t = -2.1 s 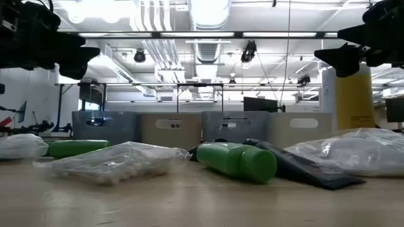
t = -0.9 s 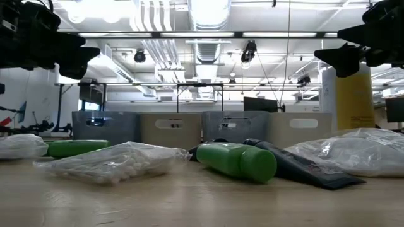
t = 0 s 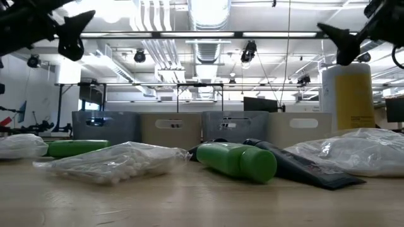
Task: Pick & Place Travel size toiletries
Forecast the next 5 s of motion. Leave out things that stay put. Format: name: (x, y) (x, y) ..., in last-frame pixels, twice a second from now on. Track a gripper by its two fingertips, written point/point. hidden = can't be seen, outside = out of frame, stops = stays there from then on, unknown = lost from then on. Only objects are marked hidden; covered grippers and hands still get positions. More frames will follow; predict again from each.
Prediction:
robot's left gripper: (97, 15)/outside (91, 1)/outside (96, 10)/outside (96, 10)/outside (97, 13)/outside (103, 33)/(96, 12) (105, 41)/(99, 21) (105, 42)/(99, 22) (105, 44)/(100, 24) stops
robot's right gripper: outside/(317, 22) outside/(311, 24) outside/(281, 30) outside/(238, 18) (279, 32)/(289, 69) (398, 90)/outside outside outside outside outside outside

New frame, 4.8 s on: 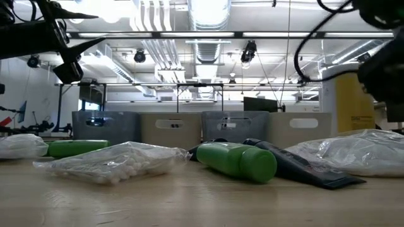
dark toiletry tube: hidden hidden hidden hidden hidden hidden hidden hidden hidden (307, 86) (254, 73)
robot's right gripper: outside (301, 54)/(311, 61) (283, 99)/(292, 102) (281, 117)/(297, 120) (273, 74)/(288, 86) (326, 95)/(326, 105) (323, 139)/(318, 138) (329, 165)/(321, 158) (330, 164)/(329, 164) (293, 100)/(293, 101) (233, 55)/(234, 56)

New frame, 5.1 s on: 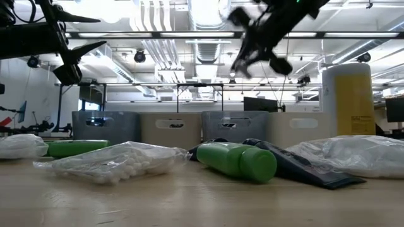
dark toiletry tube: (241, 69) (236, 103) hidden hidden hidden hidden hidden hidden hidden hidden hidden
black and silver razor: hidden hidden hidden hidden hidden hidden hidden hidden (231, 75) (237, 103) hidden
robot's right gripper: (232, 71)/(233, 73) (225, 110)/(228, 112) (222, 94)/(232, 101) (262, 83)/(261, 91) (277, 135)/(272, 134) (265, 163)/(264, 159) (266, 167)/(266, 167) (254, 127)/(254, 127) (222, 79)/(224, 80) (224, 119)/(228, 121) (217, 104)/(230, 112)

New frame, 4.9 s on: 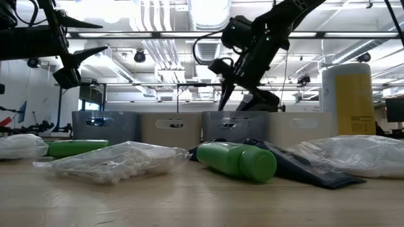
small bag of cotton swabs: hidden hidden hidden hidden hidden hidden hidden hidden (375, 133) (275, 69) (234, 38)
robot's left gripper: (107, 54)/(105, 36) (107, 53)/(105, 34) (107, 53)/(107, 33) (110, 61)/(112, 44) (114, 69)/(116, 53) (114, 70)/(116, 55) (114, 71)/(117, 56) (114, 71)/(117, 56) (114, 71)/(117, 56) (122, 61)/(124, 45) (142, 23)/(140, 5)
robot's right gripper: (219, 110)/(232, 117) (216, 90)/(230, 101) (217, 77)/(229, 88) (217, 70)/(231, 86) (270, 90)/(285, 100) (367, 108)/(371, 110) (353, 143)/(358, 146) (384, 159)/(386, 161) (351, 135)/(351, 135) (258, 53)/(258, 53) (198, 9)/(198, 9)

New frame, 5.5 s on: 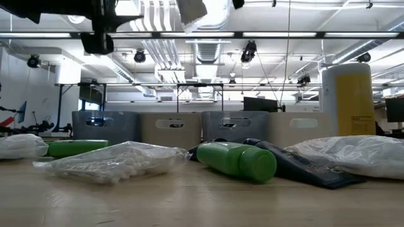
small bag of cotton swabs: (192, 8) hidden hidden hidden hidden hidden hidden hidden hidden hidden (185, 1)
robot's left gripper: (142, 14)/outside outside outside outside outside outside outside outside outside stops

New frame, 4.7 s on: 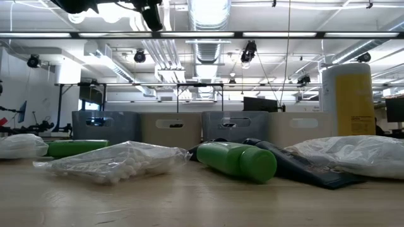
small bag of cotton swabs: hidden (185, 1) (174, 67) (180, 95) (178, 124) (175, 128) hidden hidden hidden hidden hidden
robot's left gripper: outside outside (175, 60)/(175, 58) (183, 87)/(184, 85) (181, 109)/(182, 108) (176, 112)/(177, 111) (171, 118)/(179, 115) (169, 90)/(182, 80) (175, 51)/(181, 30) (149, 63)/(153, 37) (104, 88)/(106, 70)
robot's right gripper: outside outside outside outside outside/(243, 4) outside/(244, 5) outside/(245, 5) outside/(245, 6) (255, 16)/(260, 24) (269, 38)/(273, 48) (273, 52)/(277, 59)

